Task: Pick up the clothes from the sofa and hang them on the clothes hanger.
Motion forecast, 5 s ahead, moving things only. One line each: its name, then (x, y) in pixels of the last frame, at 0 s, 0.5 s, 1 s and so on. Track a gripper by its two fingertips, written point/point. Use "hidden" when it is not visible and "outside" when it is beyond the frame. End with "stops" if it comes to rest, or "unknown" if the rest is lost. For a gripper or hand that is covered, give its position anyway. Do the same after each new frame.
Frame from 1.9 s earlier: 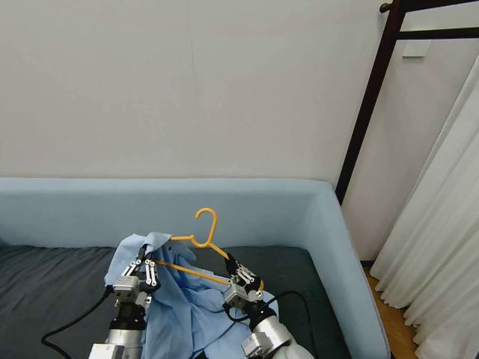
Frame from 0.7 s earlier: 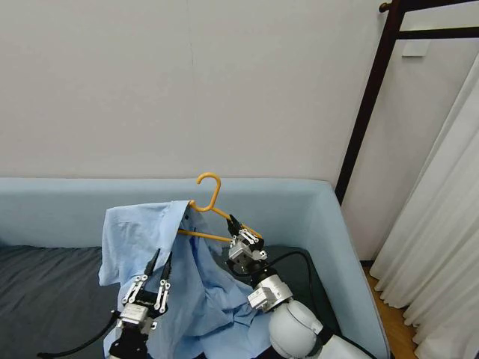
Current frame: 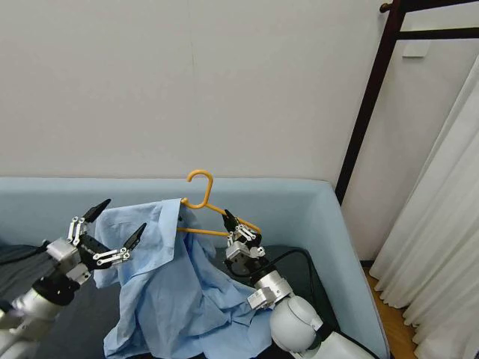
light blue shirt: (175, 284) (175, 285) (172, 287) (169, 290) (165, 291) (157, 290) stops
orange plastic hanger: (199, 213) (199, 215) (192, 216) (187, 217) (184, 215) (174, 209) (172, 206) (170, 207) stops
left gripper: (111, 199)/(146, 223) (125, 190)/(143, 221) (131, 203)/(139, 231) (136, 223)/(139, 238) (131, 229)/(134, 236) (123, 227)/(125, 232) (122, 225)/(123, 230) (121, 227)/(123, 233) stops
right gripper: (222, 212)/(226, 209) (223, 213)/(227, 210) (217, 212)/(221, 209) (214, 213)/(217, 209) (211, 218)/(219, 211) (205, 233)/(222, 219) (219, 266)/(239, 248) (219, 292)/(235, 269) (214, 302)/(226, 282) (211, 300)/(220, 288) (220, 298)/(224, 292)

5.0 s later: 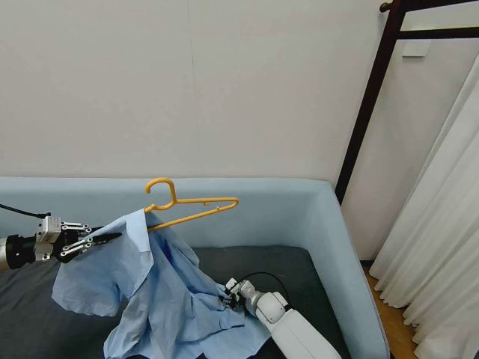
light blue shirt: (156, 290) (156, 289) (162, 286) (183, 272) (195, 264) (201, 258) (205, 253) (208, 247) (203, 246) (199, 242) (193, 241)
orange plastic hanger: (169, 209) (168, 207) (165, 204) (181, 217) (187, 224) (190, 220) (193, 209) (196, 199) (198, 189) (201, 184) (204, 187)
left gripper: (121, 229)/(122, 234) (120, 228)/(121, 233) (117, 227)/(119, 233) (133, 238)/(135, 243) (141, 240)/(143, 245) (146, 233)/(147, 238) (149, 222)/(150, 227) (152, 212)/(154, 216) (155, 204)/(157, 209) (159, 200)/(161, 205) (161, 204)/(163, 209)
right gripper: (220, 298)/(224, 292) (224, 293)/(226, 290) (235, 263)/(237, 261) (260, 223)/(263, 221) (275, 191)/(278, 188) (281, 181)/(284, 178) (283, 183)/(286, 180) (286, 184)/(289, 181) (260, 219)/(263, 216) (248, 229)/(259, 224) (252, 213)/(275, 205)

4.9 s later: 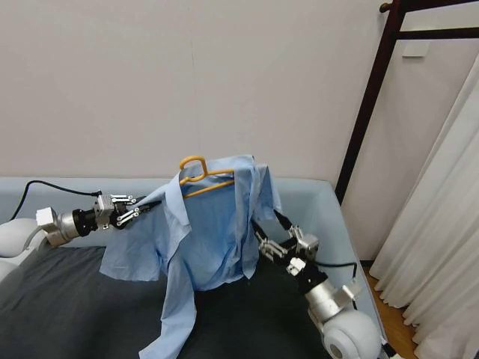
light blue shirt: (193, 236) (192, 259) (191, 257) (190, 255) (201, 253) (212, 251) (217, 247) (218, 243) (217, 242) (215, 257) (221, 262)
orange plastic hanger: (204, 180) (208, 215) (207, 212) (207, 209) (212, 202) (219, 196) (221, 191) (220, 184) (221, 181) (223, 207) (231, 215)
left gripper: (160, 197)/(162, 202) (164, 230)/(166, 235) (162, 227)/(165, 232) (162, 226)/(164, 231) (170, 219)/(172, 223) (180, 211)/(182, 216) (184, 205)/(186, 210) (183, 196)/(185, 200) (182, 190)/(184, 195) (181, 207)/(183, 213) (188, 212)/(190, 219)
right gripper: (251, 218)/(273, 209) (255, 193)/(281, 188) (251, 203)/(263, 199) (256, 196)/(260, 193) (246, 204)/(249, 202) (235, 219)/(238, 216) (233, 234)/(235, 231) (240, 233)/(247, 225) (256, 219)/(273, 200) (277, 227)/(291, 196) (284, 239)/(296, 207)

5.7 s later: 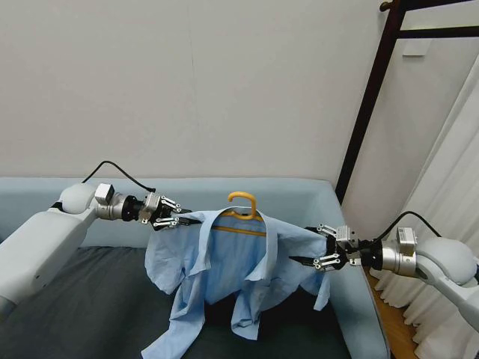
light blue shirt: (231, 266) (232, 272) (234, 264) (248, 240) (274, 215) (285, 208) (284, 209) (282, 209) (283, 209) (285, 206) (284, 205)
orange plastic hanger: (245, 220) (248, 229) (248, 219) (253, 179) (264, 136) (273, 127) (276, 131) (275, 129) (276, 128) (280, 125) (281, 125)
left gripper: (201, 216)/(202, 222) (199, 224)/(201, 231) (191, 210)/(193, 219) (178, 170)/(186, 189) (184, 174)/(205, 191) (210, 175)/(233, 189) (231, 175)/(246, 180) (245, 179)/(252, 180) (259, 186)/(262, 187) (251, 185)/(262, 191) (255, 182)/(277, 197)
right gripper: (288, 257)/(298, 227) (288, 247)/(288, 234) (287, 237)/(289, 229) (293, 200)/(297, 194) (306, 158)/(310, 152) (314, 149)/(317, 143) (314, 152)/(317, 146) (312, 151)/(316, 145) (313, 149)/(316, 143) (316, 147)/(319, 141) (317, 147)/(321, 141)

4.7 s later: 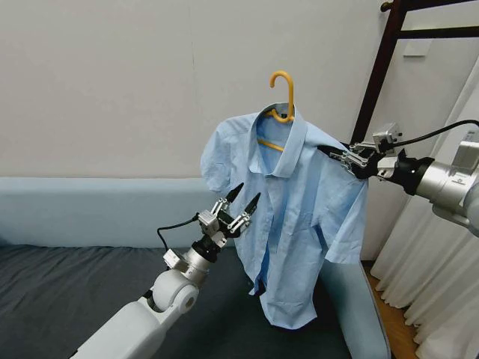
light blue shirt: (284, 205) (284, 205) (285, 206) (287, 197) (290, 199) (322, 201) (375, 179) (384, 174) (378, 164) (374, 165) (373, 168)
orange plastic hanger: (281, 125) (281, 125) (282, 124) (284, 116) (288, 111) (338, 105) (407, 82) (416, 75) (415, 64) (414, 66) (410, 69)
left gripper: (244, 182)/(260, 192) (263, 182)/(287, 200) (270, 189)/(286, 192) (266, 168)/(274, 170) (268, 164)/(271, 165) (236, 180)/(249, 187) (216, 187)/(241, 200) (215, 188)/(243, 203) (210, 188)/(237, 203) (207, 188)/(235, 202) (202, 188)/(231, 199)
right gripper: (317, 147)/(320, 141) (317, 147)/(321, 141) (318, 146)/(322, 140) (322, 139)/(325, 134) (326, 135)/(329, 130) (365, 127)/(369, 123) (425, 106)/(429, 103) (428, 98)/(432, 95) (416, 85)/(420, 82) (409, 84)/(414, 82) (400, 85)/(410, 81)

